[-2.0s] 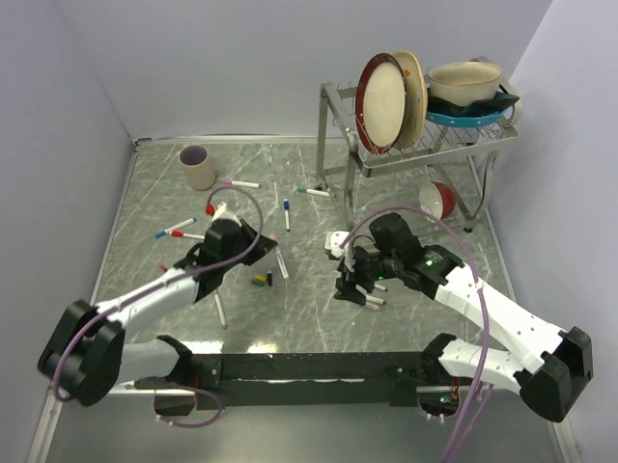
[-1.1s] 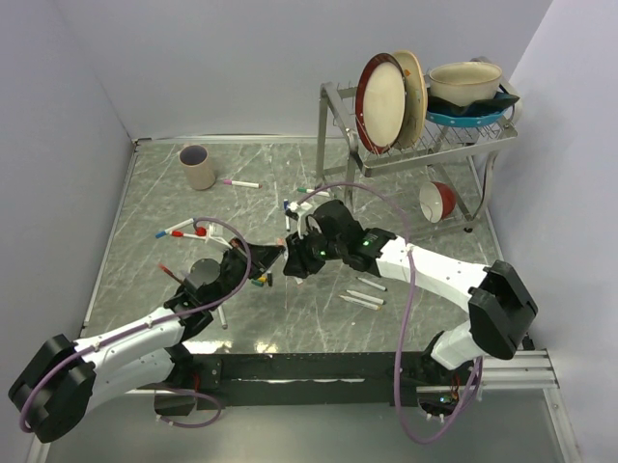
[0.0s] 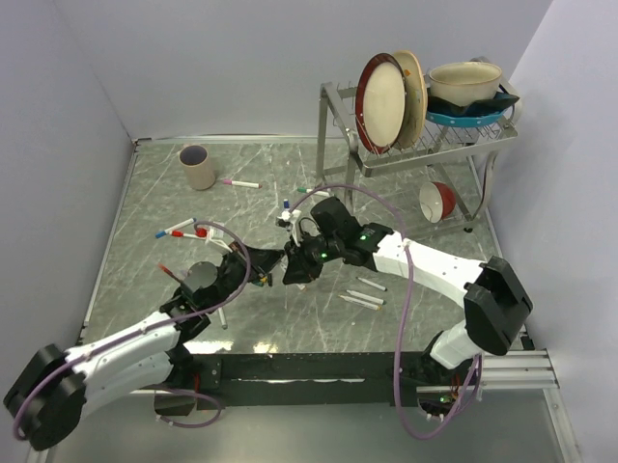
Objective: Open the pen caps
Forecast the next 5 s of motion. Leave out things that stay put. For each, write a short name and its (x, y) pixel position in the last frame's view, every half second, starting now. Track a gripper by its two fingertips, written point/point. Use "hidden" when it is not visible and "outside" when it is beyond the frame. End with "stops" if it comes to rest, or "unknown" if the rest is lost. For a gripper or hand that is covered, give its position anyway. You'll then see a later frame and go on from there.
white marker with peach tip: (293, 273) (318, 307) (364, 285) stops
peach pen cap: (280, 254) (229, 215) hidden hidden hidden hidden (254, 285) stops
white marker with grey tip: (220, 309) (220, 309) (220, 309) (220, 309) (220, 309) (220, 309) (220, 309) (220, 309) (220, 309) (224, 306) (242, 301)
robot's left gripper: (281, 249)/(282, 249) (220, 210)/(222, 209) (239, 267)/(241, 266) (241, 281)/(243, 279) (244, 285)/(245, 284) (249, 287)/(252, 283) (242, 279)/(259, 264) (219, 279)/(243, 263) (210, 303)/(228, 289) (217, 302)/(223, 298) (237, 293)/(239, 292)
robot's right gripper: (284, 282)/(285, 280) (315, 318)/(315, 316) (357, 291)/(358, 289) (365, 293)/(367, 289) (364, 297)/(368, 288) (364, 299)/(368, 289) (364, 298)/(368, 288) (362, 298)/(365, 287) (362, 298)/(365, 287) (361, 297)/(364, 286) (353, 287)/(356, 272)

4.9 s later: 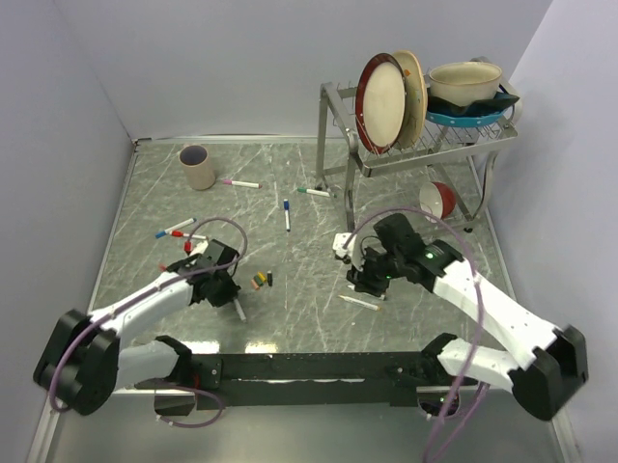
white marker with grey tip: (237, 304) (284, 280) (305, 271) (306, 271) (306, 281) (307, 279) (293, 277) (317, 288) (350, 300) (358, 294) (358, 296)
grey pen cap: hidden (279, 257) (299, 254) (299, 252) (294, 262) (300, 259) hidden hidden hidden hidden hidden
robot's left gripper: (232, 297)/(234, 296) (282, 268)/(283, 268) (301, 258)/(302, 257) (291, 254)/(301, 250) (293, 254)/(299, 253) (300, 257)/(304, 257) (286, 253)/(287, 253) (232, 246)/(233, 245) (242, 279)/(243, 278) (245, 283)/(246, 281) (245, 285)/(247, 283)
robot's right gripper: (355, 290)/(358, 277) (312, 279)/(317, 249) (299, 281)/(306, 268) (300, 282)/(300, 280) (305, 294)/(305, 292) (305, 293)/(305, 291) (298, 288)/(298, 286) (315, 310)/(315, 308) (358, 305)/(358, 303) (364, 298)/(365, 296) (366, 301)/(368, 296)

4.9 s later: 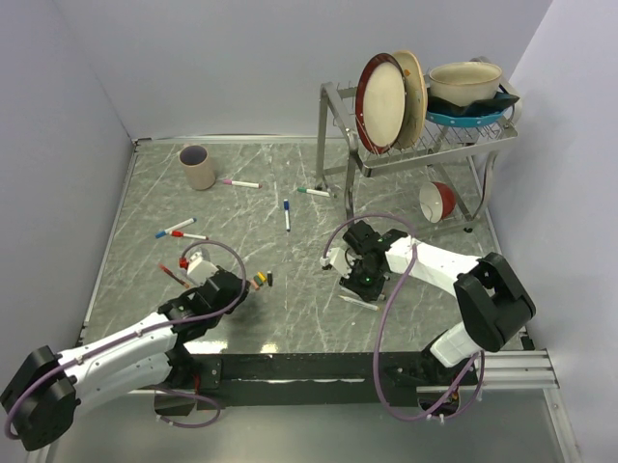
thin purple pen: (196, 282) (196, 282) (196, 282) hidden (196, 282) (196, 282) hidden hidden (284, 259) (285, 254) (287, 259)
purple pen cap: (184, 274) (184, 274) (184, 274) hidden hidden (184, 274) hidden hidden (281, 242) (280, 239) (282, 245)
robot's left gripper: (245, 283)/(247, 282) (243, 293)/(247, 289) (240, 293)/(255, 279) (202, 289)/(220, 262) (201, 283)/(215, 263) (203, 285)/(213, 273) (210, 278)/(210, 278) (239, 267)/(239, 267) (284, 270)/(284, 270) (288, 268)/(288, 269) (290, 270)/(290, 270)
robot's right gripper: (366, 301)/(367, 296) (365, 303)/(368, 294) (364, 303)/(368, 293) (363, 301)/(367, 290) (363, 298)/(366, 287) (363, 298)/(366, 287) (362, 298)/(366, 287) (359, 297)/(362, 285) (326, 294)/(329, 266) (284, 274)/(294, 250) (278, 255)/(278, 255)

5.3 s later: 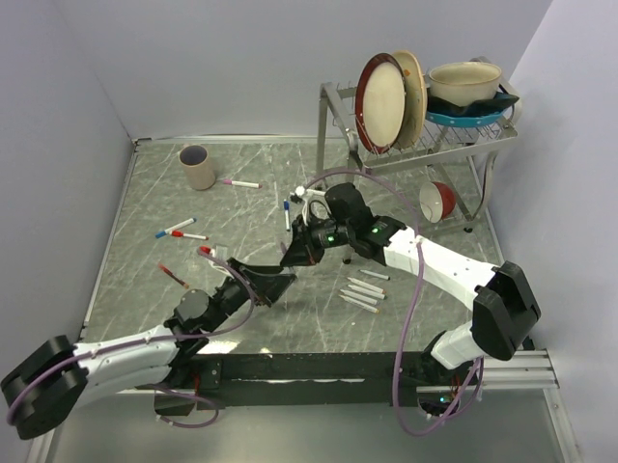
thin purple pen: (289, 261) (297, 276) (297, 277) (306, 283) (321, 292) (343, 292) (355, 290) stops
purple pen cap: (283, 248) (288, 263) (289, 264) hidden hidden hidden hidden (245, 287) stops
robot's left gripper: (281, 267)/(294, 274) (273, 262)/(285, 267) (291, 262)/(293, 263) (278, 255)/(278, 255) (236, 221)/(237, 221) (248, 266)/(249, 266) (244, 283)/(245, 282) (243, 285)/(244, 285) (244, 289)/(248, 285) (235, 289)/(252, 272) (259, 225)/(286, 215)
robot's right gripper: (281, 262)/(282, 262) (288, 284)/(288, 283) (290, 283)/(290, 282) (281, 278)/(281, 277) (294, 295)/(294, 293) (338, 299)/(339, 297) (354, 291)/(354, 289) (354, 293)/(355, 287) (354, 293)/(356, 286) (354, 295)/(357, 288) (352, 291)/(355, 282)

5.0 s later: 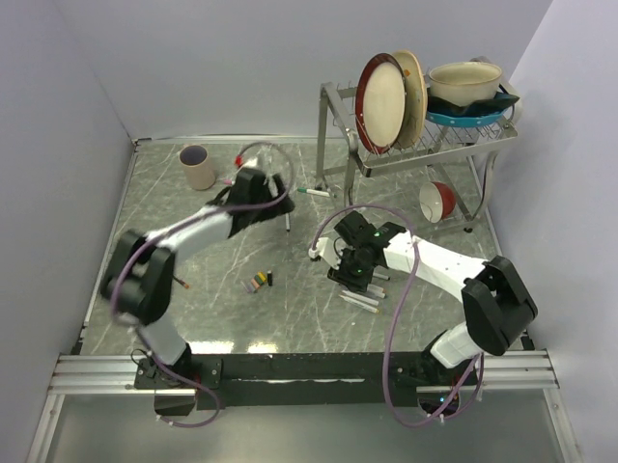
white marker with blue tip: (287, 218) (287, 218) (285, 219) (279, 232) (275, 252) (274, 262) (272, 273) (272, 275) (274, 276) (292, 286) (320, 289)
blue pen cap: hidden (286, 205) (284, 206) (278, 218) (273, 236) (269, 245) (265, 255) (266, 257) (267, 258) (229, 237) (233, 250)
robot's left gripper: (267, 215)/(292, 207) (279, 207)/(294, 204) (280, 205)/(285, 205) (273, 223)/(276, 223) (270, 238)/(272, 238) (261, 250)/(262, 250) (262, 248)/(263, 248) (265, 252)/(270, 253) (274, 255)/(275, 255) (219, 219)/(221, 219) (231, 245)/(233, 244)
robot's right gripper: (352, 291)/(354, 281) (350, 288)/(353, 278) (350, 288)/(352, 278) (345, 287)/(347, 276) (330, 294)/(331, 274) (291, 279)/(293, 262) (269, 282)/(269, 280) (275, 287)/(275, 287) (278, 290)/(278, 290) (290, 307)/(290, 306) (322, 303)/(323, 302)

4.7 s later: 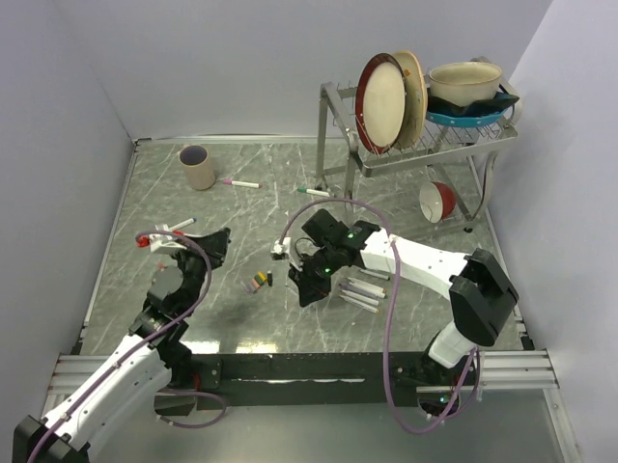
white marker with blue tip: (306, 289) (333, 288) (353, 284) stops
blue pen cap: (229, 237) (237, 262) (238, 269) (238, 275) (239, 282) stops
robot's left gripper: (225, 229)/(226, 228) (234, 257)/(236, 256) (236, 262)/(237, 261) (236, 267)/(237, 266) (235, 280)/(237, 278) (237, 279)/(239, 276) (234, 280)/(242, 272) (233, 280)/(244, 268) (234, 281)/(241, 273) (219, 279)/(237, 257) (190, 267)/(207, 242)
robot's right gripper: (301, 304)/(301, 303) (336, 298)/(336, 297) (356, 288)/(357, 287) (359, 289)/(360, 287) (361, 291)/(362, 287) (361, 294)/(363, 288) (362, 294)/(364, 287) (362, 294)/(364, 286) (362, 294)/(364, 286) (362, 294)/(364, 287) (359, 291)/(363, 278)

